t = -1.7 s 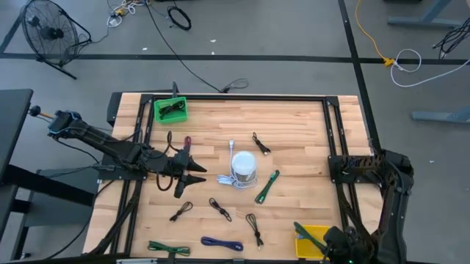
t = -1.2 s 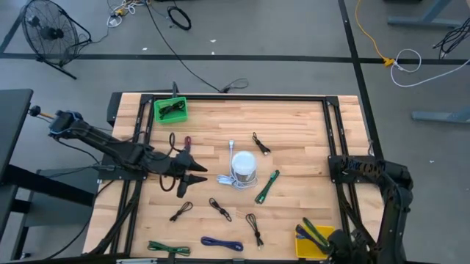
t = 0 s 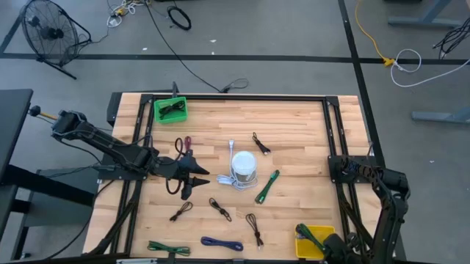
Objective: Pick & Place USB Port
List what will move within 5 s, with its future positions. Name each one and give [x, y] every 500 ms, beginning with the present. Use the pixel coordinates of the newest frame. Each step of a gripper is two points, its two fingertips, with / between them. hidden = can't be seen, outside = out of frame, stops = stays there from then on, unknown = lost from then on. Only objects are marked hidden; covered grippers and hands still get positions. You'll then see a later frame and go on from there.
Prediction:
robot's left gripper: [210, 174]/[210, 182] [210, 174]/[210, 182] [210, 174]/[210, 183] [208, 180]/[207, 188] [207, 182]/[206, 190] stops
robot's right gripper: [324, 251]/[326, 248] [326, 244]/[329, 242] [322, 249]/[324, 247] [319, 247]/[322, 244] [311, 242]/[313, 240] [311, 238]/[313, 235] [306, 231]/[308, 228] [300, 224]/[303, 222] [295, 211]/[298, 208] [278, 191]/[280, 188] [273, 156]/[276, 154]

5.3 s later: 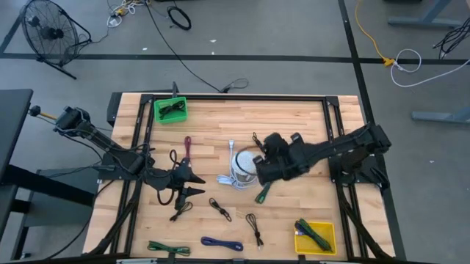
black USB cable: [261, 144] [261, 144] [261, 144] [261, 144] [261, 144] [261, 143] [257, 131] [253, 146] [250, 171] [240, 179] [237, 181]
robot's left gripper: [205, 183]/[205, 192] [204, 189]/[203, 198] [205, 191]/[204, 200] [206, 187]/[205, 196] [206, 188]/[205, 197] [206, 188]/[205, 197] [208, 187]/[207, 196] [215, 171]/[216, 180] [218, 164]/[216, 173] [225, 168]/[223, 177] [237, 174]/[234, 184]
robot's right gripper: [268, 143]/[271, 141] [264, 136]/[267, 134] [259, 141]/[261, 140] [260, 142]/[265, 140] [255, 146]/[262, 143] [260, 145]/[260, 144] [255, 131]/[255, 131] [247, 152]/[247, 152] [250, 171]/[250, 171] [236, 182]/[236, 182] [235, 180]/[235, 180]

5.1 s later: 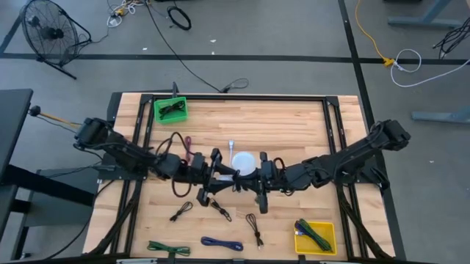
black USB cable: [236, 181] [236, 181] [236, 178] [236, 172] [217, 150] [185, 114] [177, 106] [175, 107] hidden hidden hidden
robot's left gripper: [238, 172]/[236, 182] [237, 175]/[237, 177] [238, 173]/[238, 175] [238, 169]/[238, 170] [219, 149]/[219, 150] [183, 123]/[184, 124] [171, 107]/[171, 108] [171, 103]/[172, 104] [173, 104]/[173, 105] stops
robot's right gripper: [235, 181]/[235, 181] [235, 180]/[235, 180] [235, 181]/[236, 179] [248, 183]/[249, 177] [269, 185]/[270, 181] [272, 195]/[273, 190] [264, 197]/[264, 193] stops

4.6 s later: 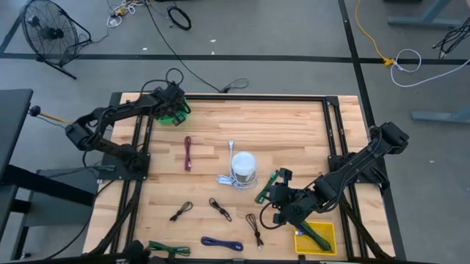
maroon coiled cable: [188, 153] [188, 153] [188, 153] [188, 153] [188, 153] [189, 153] [190, 153] [213, 146] [230, 134] [238, 140] [241, 146]
robot's left gripper: [172, 104]/[174, 107] [172, 100]/[177, 106] [177, 121]/[183, 123] [179, 151]/[185, 153] [184, 155]/[190, 157] [186, 156]/[192, 158] [189, 157]/[190, 158] [211, 153]/[211, 154] [225, 135]/[225, 137] [235, 144]/[235, 145] [238, 148]/[238, 150]
robot's right gripper: [262, 196]/[263, 191] [262, 196]/[263, 191] [262, 196]/[263, 191] [264, 197]/[264, 192] [263, 197]/[264, 192] [263, 198]/[263, 193] [263, 198]/[263, 193] [261, 192]/[262, 188] [255, 169]/[257, 165] [246, 156]/[248, 151] [243, 149]/[245, 144]

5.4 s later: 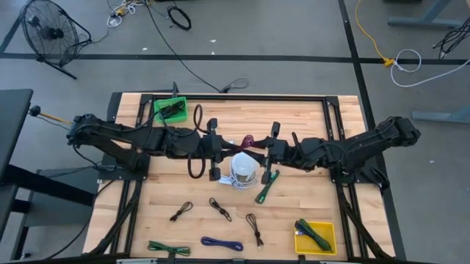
maroon coiled cable: [241, 146] [242, 143] [257, 151] [279, 168] [300, 193] [312, 212] [319, 220] [319, 226] stops
robot's left gripper: [240, 149]/[240, 151] [241, 145]/[241, 148] [231, 135]/[232, 140] [216, 132]/[217, 136] stops
robot's right gripper: [241, 149]/[242, 144] [242, 145]/[242, 144] [252, 140]/[252, 139] [281, 165]/[281, 165] [302, 191]/[302, 191] [312, 213]/[312, 213] [319, 219]/[319, 219] [320, 227]/[320, 227] stops

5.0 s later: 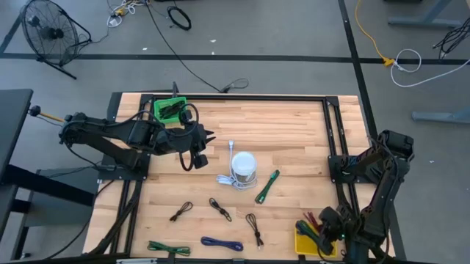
robot's right gripper: [317, 228]/[317, 228] [318, 229]/[318, 228] [317, 231]/[318, 229] [314, 230]/[317, 223] [313, 242]/[316, 233] [314, 239]/[317, 230] [314, 226]/[316, 216] [295, 195]/[298, 184] [268, 196]/[269, 185] [266, 182]/[268, 171] [270, 175]/[271, 164]

